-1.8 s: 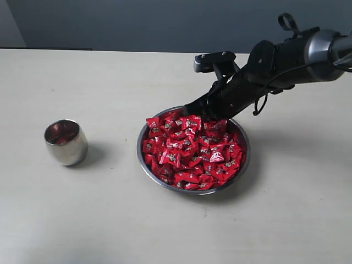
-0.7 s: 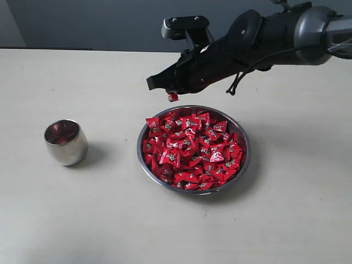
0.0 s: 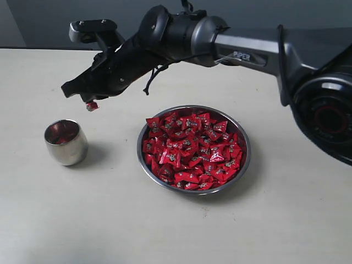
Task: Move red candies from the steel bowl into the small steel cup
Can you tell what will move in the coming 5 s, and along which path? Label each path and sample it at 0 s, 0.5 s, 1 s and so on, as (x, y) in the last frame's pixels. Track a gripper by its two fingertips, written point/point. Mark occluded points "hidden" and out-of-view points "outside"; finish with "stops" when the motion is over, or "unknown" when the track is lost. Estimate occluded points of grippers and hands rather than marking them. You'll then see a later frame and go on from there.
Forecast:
red wrapped candy: (92, 105) (65, 114) (62, 122) (60, 128) hidden hidden hidden hidden hidden hidden hidden
robot's right gripper: (83, 96)/(83, 96) (53, 104)/(53, 104) (48, 123)/(48, 123) (42, 128)/(57, 119) (52, 87)/(52, 87) (104, 69)/(104, 69) (185, 90)/(185, 90) (205, 109)/(205, 109) (225, 138)/(225, 138) (224, 140)/(226, 139) (210, 141)/(226, 139)

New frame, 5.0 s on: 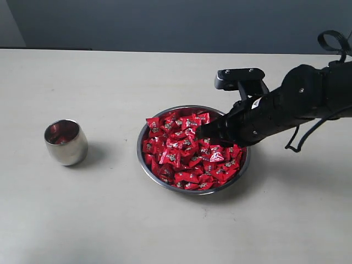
robot's right gripper: (210, 141)/(226, 139) (209, 149)/(224, 145) (212, 147)/(226, 142) (211, 149)/(225, 144) (211, 151)/(226, 146) (209, 157)/(224, 153) (205, 153)/(220, 149) (208, 153)/(217, 151) (208, 153)/(217, 151) (207, 146)/(216, 144) (208, 150)/(217, 148)

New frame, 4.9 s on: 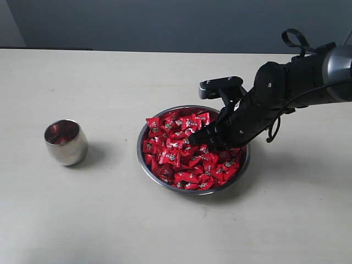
red wrapped candy: (215, 155) (214, 148) (213, 142) (205, 132) (169, 110) (120, 104) (69, 115) (59, 129) (60, 134) (62, 137) (64, 139)
robot's right gripper: (208, 150)/(217, 147) (209, 150)/(216, 148) (213, 149)/(213, 149) (210, 130)/(210, 130) (171, 100)/(171, 100) (117, 96)/(117, 96) (59, 105)/(60, 105) (54, 124)/(54, 123) (46, 129)/(63, 122) (57, 123)/(61, 121) (68, 70)/(68, 70)

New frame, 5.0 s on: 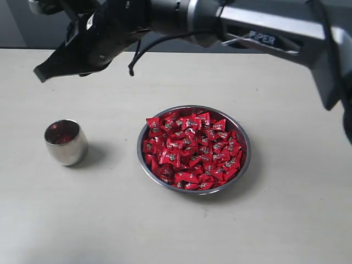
robot's right gripper: (68, 70)/(68, 70) (147, 81)/(147, 81) (197, 121)/(197, 121) (200, 127)/(200, 127) (197, 126)/(197, 126) (195, 111)/(195, 111) (188, 113)/(188, 113) (185, 116)/(185, 116) (184, 117)/(184, 117) (184, 123)/(184, 123) (194, 121)/(194, 121)

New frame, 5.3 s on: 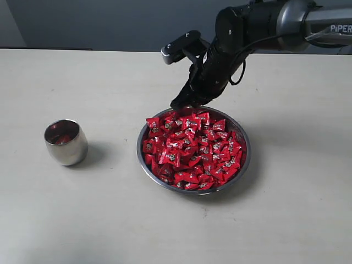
red wrapped candy: (191, 123) (191, 123) (191, 124) (192, 124) (194, 126) (197, 128) (199, 130) (200, 128) (201, 119) (196, 109) (178, 108)
robot's right gripper: (193, 107)/(193, 107) (189, 112)/(189, 112) (177, 123)/(188, 115) (181, 127)/(191, 119) (182, 129)/(192, 121) (184, 137)/(194, 129) (191, 136)/(196, 132) (192, 136)/(197, 132) (191, 121)/(196, 117) (190, 111)/(196, 107) (178, 111)/(184, 108)

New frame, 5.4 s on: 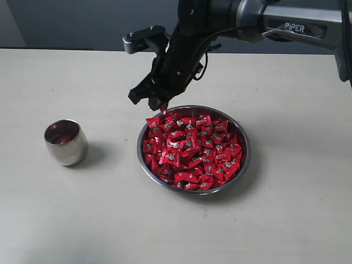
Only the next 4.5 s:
red wrapped candy: (163, 107) (122, 102) (83, 101) (65, 120) (62, 127) hidden hidden hidden hidden hidden
robot's right gripper: (150, 108)/(157, 104) (105, 89)/(113, 86) (65, 100)/(73, 96) (49, 118)/(57, 114) (47, 122)/(55, 118) (41, 125)/(60, 116) (50, 112)/(55, 110) (90, 91)/(90, 91) (118, 81)/(118, 81) (108, 62)/(108, 62)

